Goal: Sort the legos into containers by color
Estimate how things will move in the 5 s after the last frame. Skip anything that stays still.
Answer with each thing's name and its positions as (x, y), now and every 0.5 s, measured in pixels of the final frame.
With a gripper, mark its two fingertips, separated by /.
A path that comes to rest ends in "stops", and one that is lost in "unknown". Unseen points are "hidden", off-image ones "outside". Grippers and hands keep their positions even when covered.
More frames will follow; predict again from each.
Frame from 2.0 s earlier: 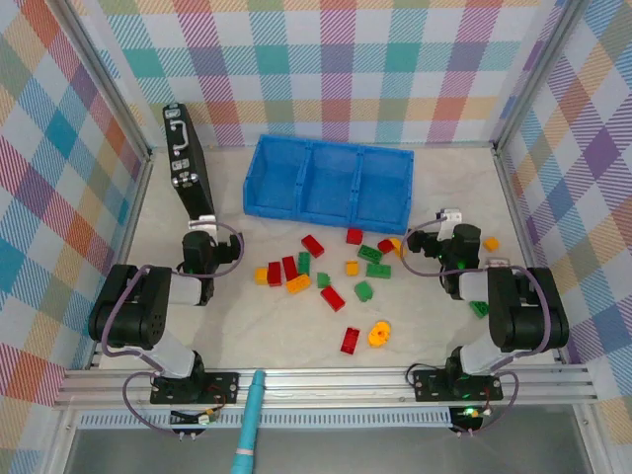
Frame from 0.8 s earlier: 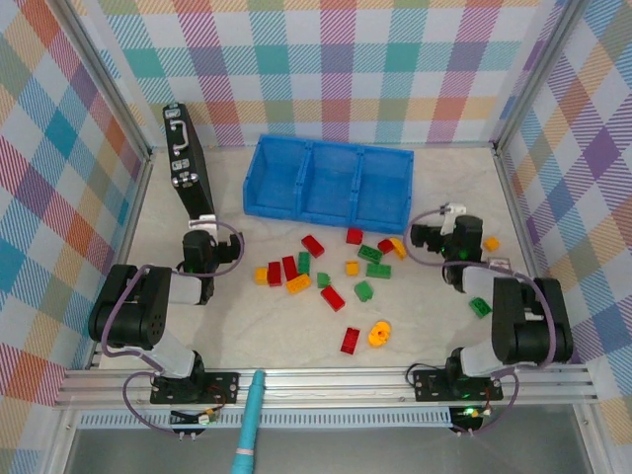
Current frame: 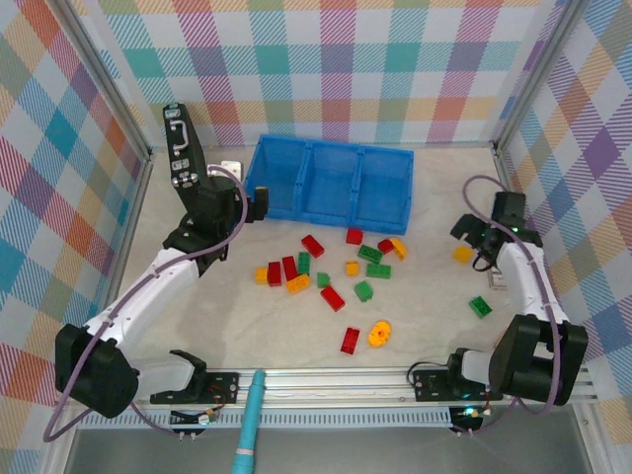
small yellow brick: hidden (491, 244) (491, 244) (491, 244) (488, 242) (452, 227) (417, 212) (381, 197) (379, 203) stops
robot's left gripper: (219, 188)/(258, 190) (221, 190)/(260, 193) (224, 193)/(263, 197) (226, 190)/(265, 194) (225, 157)/(266, 168) (218, 152)/(260, 170) (215, 161)/(256, 182) (218, 162)/(258, 183) (216, 164)/(257, 184) (221, 168)/(261, 189) (229, 170)/(267, 192)
robot's right gripper: (462, 232)/(492, 253) (478, 228)/(499, 252) (480, 232)/(496, 249) (487, 236)/(498, 249) (486, 237)/(493, 244) (435, 183)/(444, 186) (385, 186)/(394, 184) (373, 188)/(388, 181) (408, 185)/(443, 181) (447, 233)/(476, 253) (445, 240)/(473, 260)

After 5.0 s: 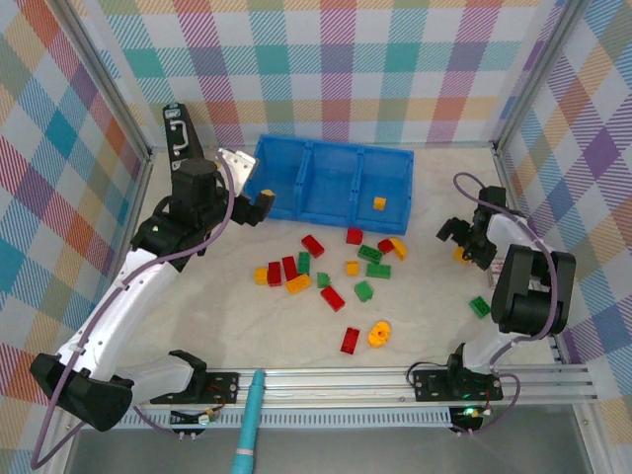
small yellow brick: (463, 254) (459, 253) (461, 232) hidden (378, 196) (377, 216) stops
robot's right gripper: (445, 240)/(473, 260) (453, 245)/(468, 255) (455, 225)/(467, 232) (401, 166)/(414, 168) (372, 189)/(385, 189) (370, 193)/(385, 192) (387, 213)/(406, 211) (396, 250)/(414, 244) (393, 259)/(409, 253) (396, 258)/(405, 254) (400, 227)/(409, 224)

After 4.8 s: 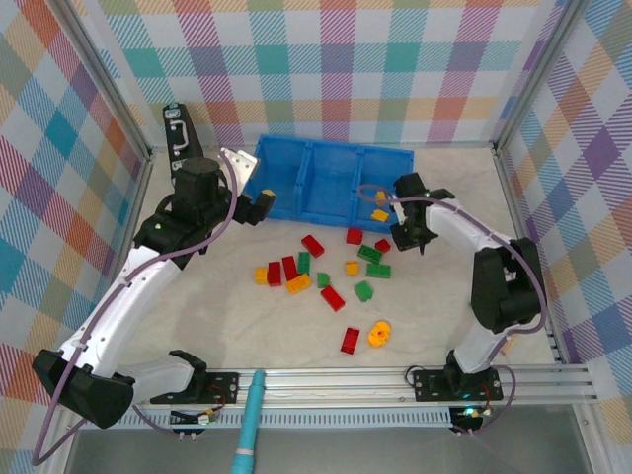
robot's left gripper: (229, 170)/(267, 192) (229, 170)/(267, 192) (229, 170)/(267, 192) (231, 171)/(268, 193) (226, 169)/(264, 191) (223, 169)/(262, 191) (218, 171)/(257, 193) stops
robot's right gripper: (403, 245)/(412, 242) (390, 206)/(399, 203) (377, 198)/(386, 196) (374, 203)/(390, 199) (384, 222)/(402, 223) (376, 246)/(396, 255) (374, 243)/(392, 254) (376, 243)/(392, 254) (382, 247)/(391, 253) (382, 216)/(392, 218) (335, 179)/(345, 176)

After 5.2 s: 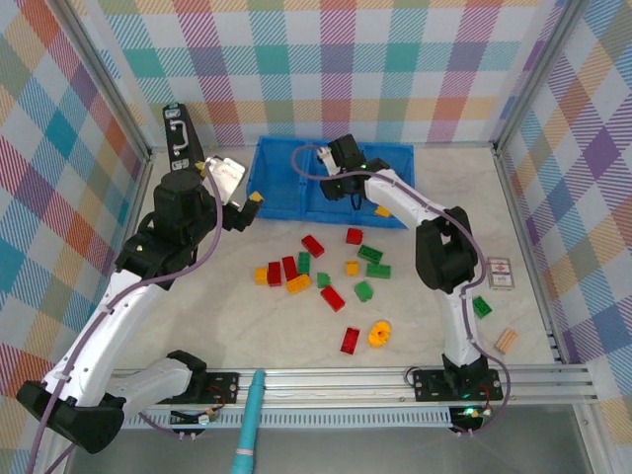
robot's left gripper: (214, 169)/(254, 193) (223, 171)/(260, 196) (228, 171)/(264, 197) (225, 171)/(262, 198) (221, 175)/(259, 201) (217, 175)/(256, 200) (221, 173)/(259, 197) stops
robot's right gripper: (328, 189)/(337, 184) (324, 200)/(333, 193) (320, 203)/(332, 194) (319, 188)/(335, 182) (345, 236)/(367, 238) (342, 235)/(366, 240) (347, 234)/(360, 236) (345, 196)/(358, 194) (327, 167)/(339, 161) (325, 183)/(335, 175) (323, 193)/(334, 184)

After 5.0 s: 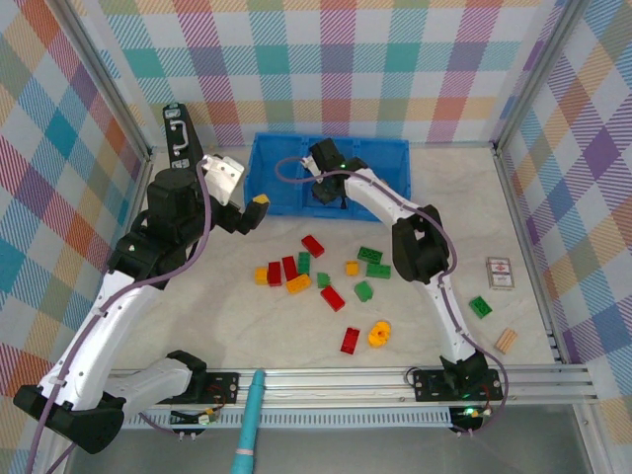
long red brick: (312, 246) (312, 246) (312, 246) (312, 246) (312, 246) (317, 244) (326, 240) hidden hidden hidden hidden
robot's right gripper: (323, 193)/(334, 184) (318, 195)/(334, 183) (309, 219)/(329, 209) (298, 240)/(320, 231) (301, 249)/(321, 240) (310, 246)/(320, 241) (320, 240)/(329, 236) (316, 190)/(326, 186) (318, 192)/(328, 188) (317, 192)/(331, 186) (328, 184)/(346, 178)

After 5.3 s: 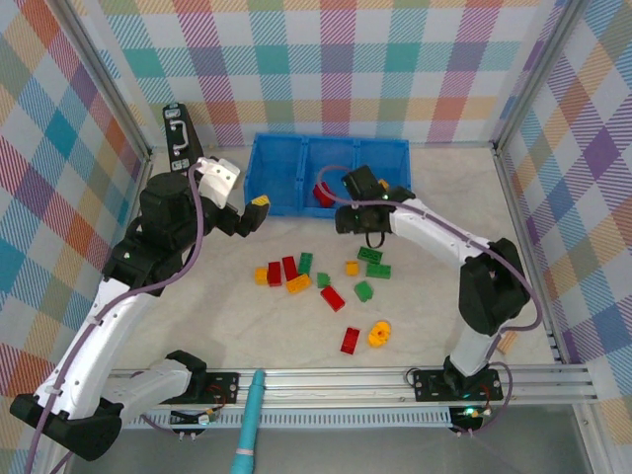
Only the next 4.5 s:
small yellow brick: (352, 268) (352, 268) (352, 269) (353, 264) (367, 228) (374, 203) (369, 205) (363, 206) stops
robot's left gripper: (225, 172)/(263, 197) (222, 172)/(261, 198) (222, 172)/(261, 198) (224, 172)/(263, 198) (225, 172)/(264, 197) (232, 174)/(269, 198) (240, 178)/(274, 201) (240, 177)/(274, 201) (235, 175)/(271, 199) (234, 176)/(270, 200)
robot's right gripper: (343, 224)/(363, 222) (340, 257)/(362, 258) (342, 268)/(361, 269) (348, 267)/(358, 267) (368, 203)/(379, 202) (369, 189)/(381, 187) (372, 202)/(391, 200) (371, 257)/(399, 259) (371, 322)/(401, 331) (370, 327)/(397, 343)

